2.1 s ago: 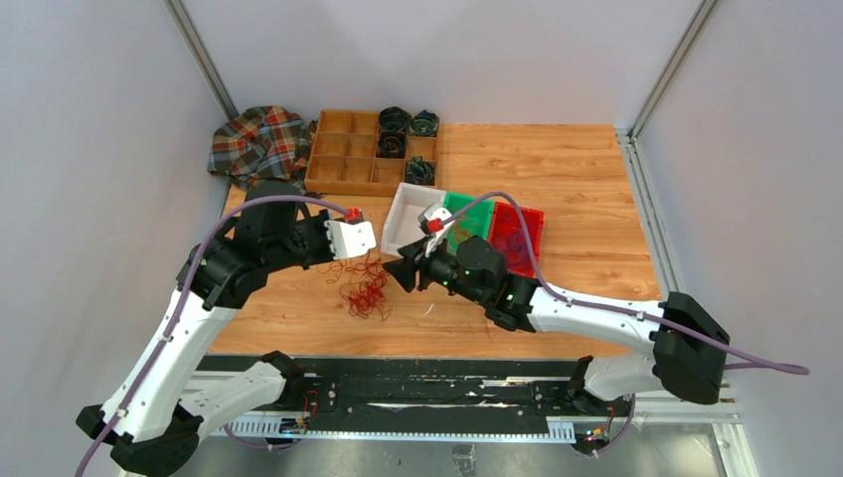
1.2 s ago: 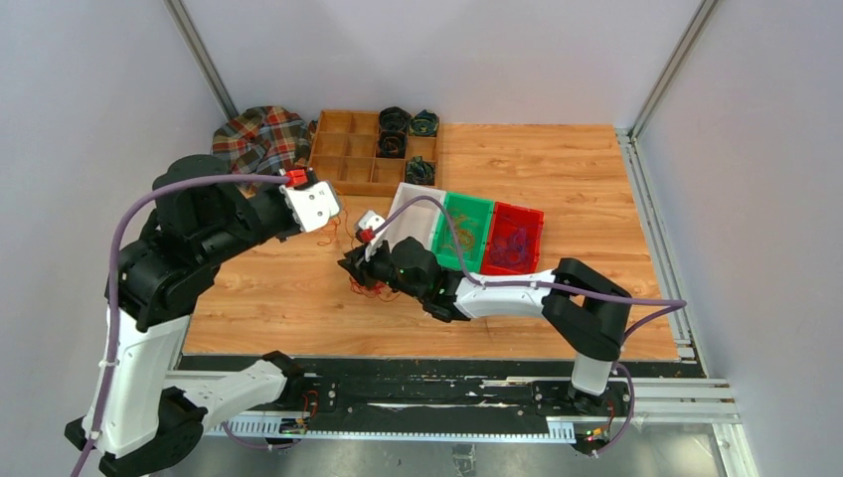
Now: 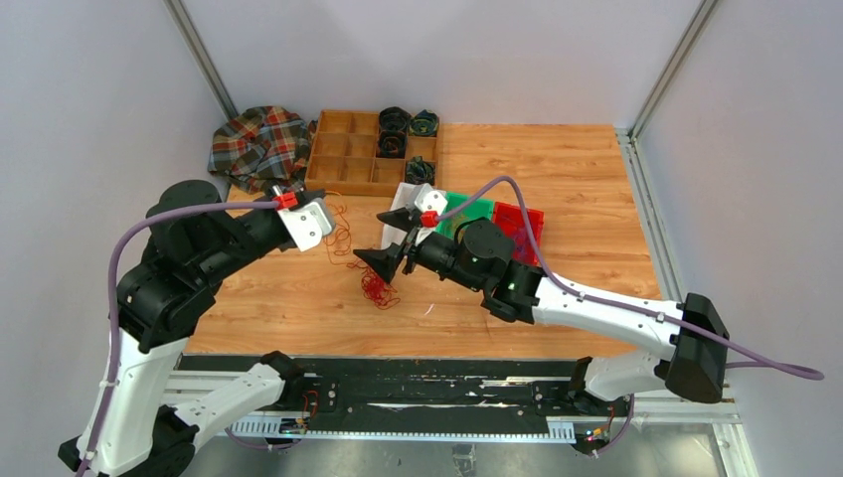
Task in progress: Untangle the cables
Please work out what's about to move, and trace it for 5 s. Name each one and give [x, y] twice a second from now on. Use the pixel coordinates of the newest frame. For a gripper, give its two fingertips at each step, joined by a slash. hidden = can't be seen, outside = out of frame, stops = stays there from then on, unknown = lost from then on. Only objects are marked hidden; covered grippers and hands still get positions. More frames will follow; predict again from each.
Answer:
orange cable: [341, 238] [353, 229] [401, 219] [462, 229] stops
red cable: [377, 282] [377, 281] [377, 279] [377, 279] [377, 279] [377, 279] [377, 279] [377, 279] [371, 273] stops
robot's left gripper: [328, 191]/[328, 191] [338, 203]/[338, 203] [323, 197]/[346, 243] [321, 212]/[341, 256] [320, 215]/[339, 260] [342, 243]/[355, 284] [364, 249]/[366, 284] [383, 253]/[378, 276] [375, 265]/[375, 265] [362, 259]/[362, 259] [361, 264]/[361, 264]
robot's right gripper: [354, 249]/[375, 217] [335, 230]/[342, 217] [402, 197]/[403, 197] [467, 212]/[468, 211] [464, 217]/[480, 212] [439, 224]/[457, 216] [458, 237]/[466, 234] [452, 249]/[454, 248] [435, 249]/[439, 247] [370, 268]/[384, 254] [378, 244]/[386, 239]

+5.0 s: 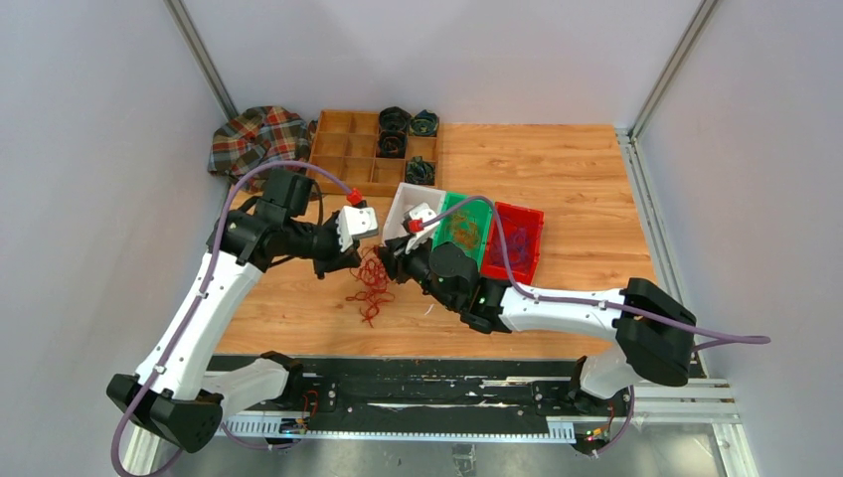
red cable: [371, 273] [360, 263] [341, 274] [338, 274] [350, 266] [348, 263] [349, 259] [356, 255] [347, 261] [352, 245] [349, 227]
robot's left gripper: [361, 264]/[361, 264] [359, 265]/[359, 265] [343, 239]/[343, 239] [339, 229]/[339, 229] [341, 226]/[341, 226] [344, 226]/[344, 226] [340, 203]/[340, 203] [333, 187]/[333, 187] [334, 195]/[334, 195] [329, 189]/[329, 189] [321, 168]/[321, 168]
robot's right gripper: [376, 246]/[385, 241] [387, 241]/[396, 237] [432, 254]/[437, 253] [390, 247]/[411, 234] [346, 240]/[369, 223] [339, 233]/[361, 219] [363, 252]/[378, 243] [386, 269]/[405, 259] [350, 264]/[371, 234] [331, 257]/[338, 247] [350, 266]/[351, 265]

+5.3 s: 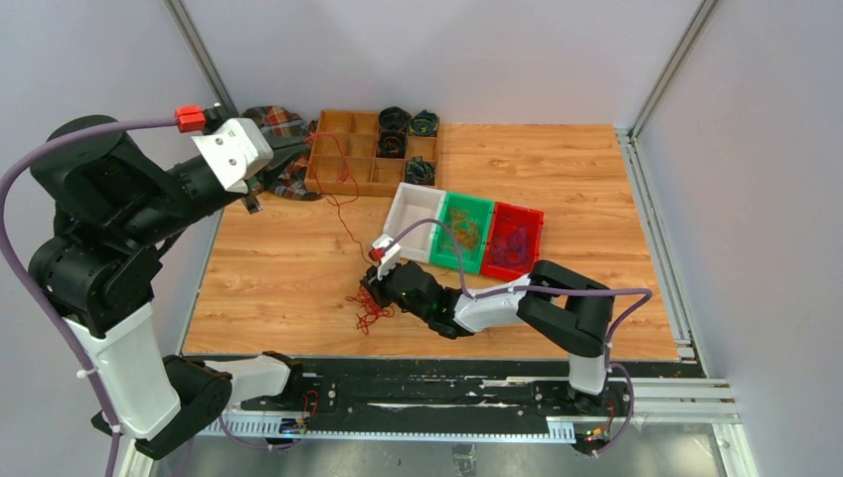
red cable: [348, 217] [307, 168] [274, 166] [267, 171] [273, 167] [292, 188] [312, 230] [332, 277] [336, 280] [336, 281] [339, 269]
robot's left gripper: [309, 142]/[309, 142] [242, 58]/[242, 58] outside outside outside [217, 44]/[217, 44] [292, 166]/[293, 167] [302, 229]/[310, 250] [330, 257]/[332, 291] [344, 261]/[346, 286] [342, 260]/[342, 260]
robot's right gripper: [361, 280]/[364, 278] [363, 287]/[373, 279] [365, 292]/[380, 280] [358, 281]/[375, 265] [332, 284]/[346, 262] [341, 278]/[347, 268] [353, 268]/[355, 266] [373, 277]/[375, 275] [379, 278]/[382, 275] [384, 278]/[387, 275] [380, 276]/[387, 270]

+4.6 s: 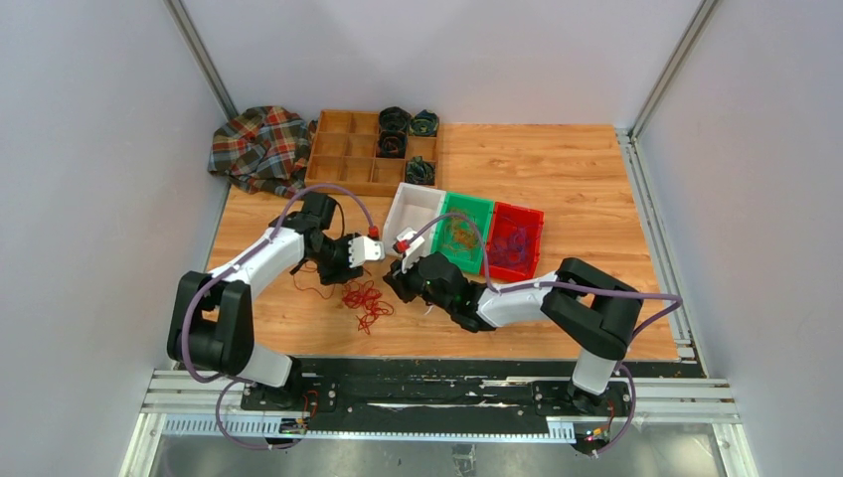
red cable: [336, 281] [340, 266] [337, 251] [324, 235] [290, 188] [211, 127] [274, 122] [334, 135] [306, 125] [307, 144] [326, 160]
robot's left gripper: [346, 264]/[347, 282] [339, 246]/[339, 246] [318, 197]/[318, 197] [289, 136]/[289, 136] [242, 47]/[242, 47] outside outside [284, 41]/[284, 41] [255, 8]/[255, 8] [266, 30]/[266, 30] [285, 44]/[285, 44]
robot's right gripper: [384, 277]/[387, 274] [377, 276]/[386, 267] [341, 259]/[360, 242] [344, 263]/[353, 257] [363, 285]/[370, 281] [363, 292]/[374, 285] [354, 270]/[377, 253] [366, 240]/[392, 215] [381, 281]/[402, 258] [386, 236]/[410, 209] [351, 204]/[372, 167]

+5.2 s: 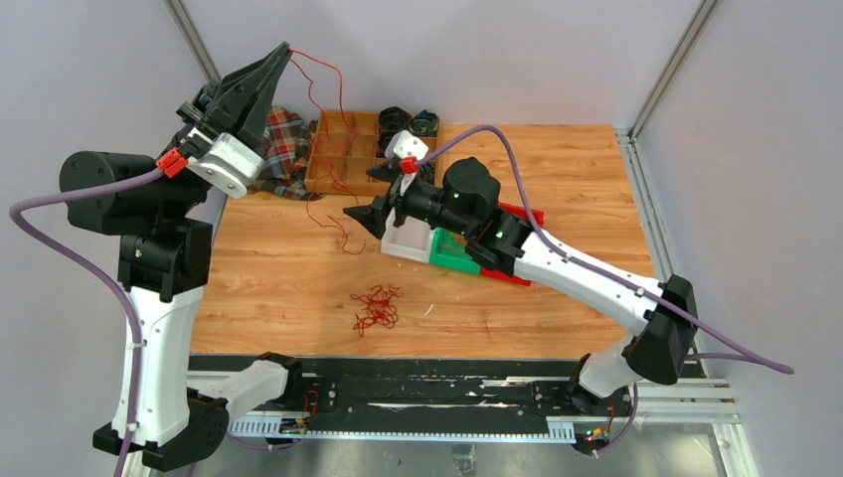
red cable: [332, 165] [345, 184] [353, 172] [372, 174] [391, 176] [408, 180] [406, 199] [406, 206] [406, 208] [414, 215] [415, 222]
robot's left gripper: [290, 47]/[290, 47] [301, 56]/[301, 56] [305, 61]/[305, 61] [336, 99]/[336, 99] [373, 130]/[373, 130] [376, 107]/[376, 107] [377, 125]/[377, 125] [370, 133]/[370, 133] [368, 140]/[368, 140] [405, 166]/[405, 166] [402, 186]/[402, 186]
robot's right gripper: [345, 208]/[365, 172] [329, 204]/[349, 170] [342, 166]/[343, 165] [412, 151]/[412, 151] [421, 162]/[422, 162] [415, 154]/[415, 154] [410, 188]/[418, 185] [414, 205]/[431, 197] [417, 213]/[434, 204] [452, 206]/[471, 200] [490, 218]/[510, 215]

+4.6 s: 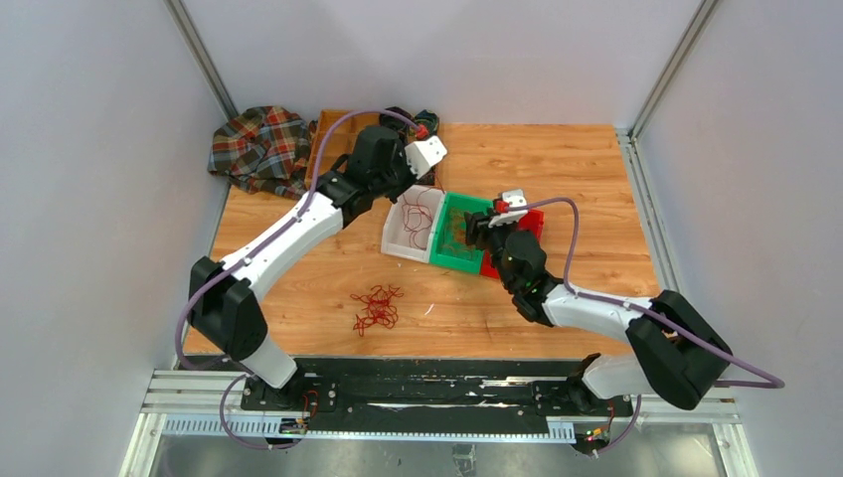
red cable: [377, 308] [377, 308] [377, 308] [377, 308] [377, 308] [377, 309] [376, 307] [373, 294] [370, 282] [363, 273] [360, 268]
robot's left gripper: [406, 176]/[406, 176] [404, 189]/[404, 189] [413, 204]/[413, 204] [418, 190]/[428, 210] [405, 173]/[420, 207] [362, 268]/[366, 296] [366, 284]/[366, 303] [362, 274]/[362, 274] [350, 227]/[350, 227] [344, 224]/[344, 224] [343, 212]/[343, 213]
robot's right gripper: [467, 211]/[486, 207] [493, 221]/[513, 219] [496, 226]/[515, 224] [497, 227]/[515, 226] [498, 227]/[516, 226] [498, 227]/[516, 226] [498, 227]/[516, 226] [497, 228]/[513, 227] [406, 218]/[425, 205] [360, 258]/[373, 238] [338, 260]/[351, 241]

